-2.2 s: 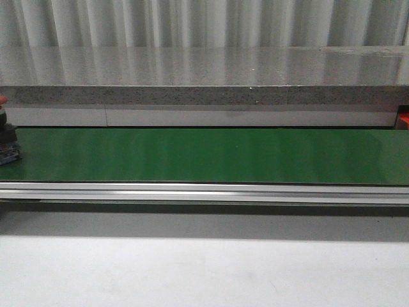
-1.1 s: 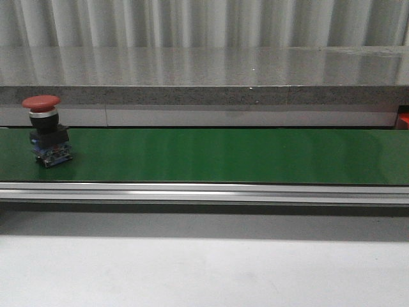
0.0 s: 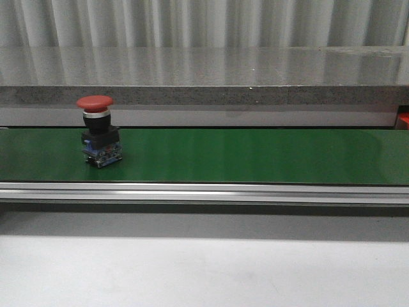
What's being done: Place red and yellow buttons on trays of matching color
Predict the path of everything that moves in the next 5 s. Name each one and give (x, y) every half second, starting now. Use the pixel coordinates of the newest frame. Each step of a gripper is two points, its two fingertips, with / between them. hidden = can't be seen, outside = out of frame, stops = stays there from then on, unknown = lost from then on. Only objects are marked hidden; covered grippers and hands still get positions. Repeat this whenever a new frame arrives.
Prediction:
red mushroom push button: (100, 131) (122, 132) (144, 132) (167, 132) (191, 132) (215, 132) (239, 132) (290, 90) hidden hidden hidden
yellow mushroom push button: hidden hidden (0, 130) (10, 130) (27, 129) (49, 129) (73, 129) (95, 130) (118, 130) (141, 130) (164, 130)
robot's right gripper: outside outside outside outside outside (351, 90)/(393, 93) (245, 121)/(281, 120) (248, 112)/(268, 113) outside outside outside

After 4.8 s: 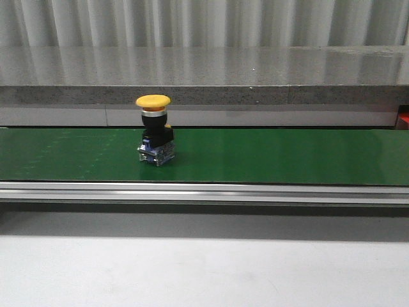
yellow mushroom push button: (155, 130) (179, 130) (202, 130) (224, 130) (246, 130) (268, 131) (290, 127) (306, 111) hidden hidden hidden
robot's right gripper: outside outside outside outside (354, 73)/(389, 76) (288, 123)/(321, 118) (279, 128)/(299, 123) (328, 77)/(349, 76) outside outside outside

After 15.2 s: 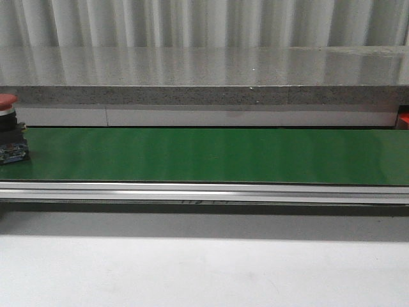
red mushroom push button: (6, 129) (29, 129) (50, 129) (73, 129) (95, 129) (119, 130) (143, 130) (168, 130) (191, 130) (213, 130) (236, 130)
yellow mushroom push button: hidden hidden hidden hidden hidden hidden hidden hidden hidden (5, 130) (15, 127)

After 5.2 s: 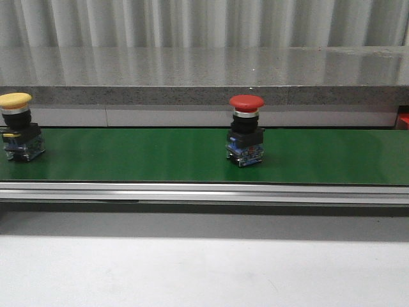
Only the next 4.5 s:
red mushroom push button: (245, 130) (269, 130) (293, 131) (314, 130) (321, 128) hidden hidden hidden hidden hidden
yellow mushroom push button: (20, 127) (41, 127) (63, 127) (85, 127) (108, 127) (132, 127) (156, 127) (179, 127) (202, 128) (223, 128)
robot's right gripper: outside outside (322, 96)/(365, 101) (303, 117)/(340, 120) (341, 78)/(362, 82) outside outside outside outside outside

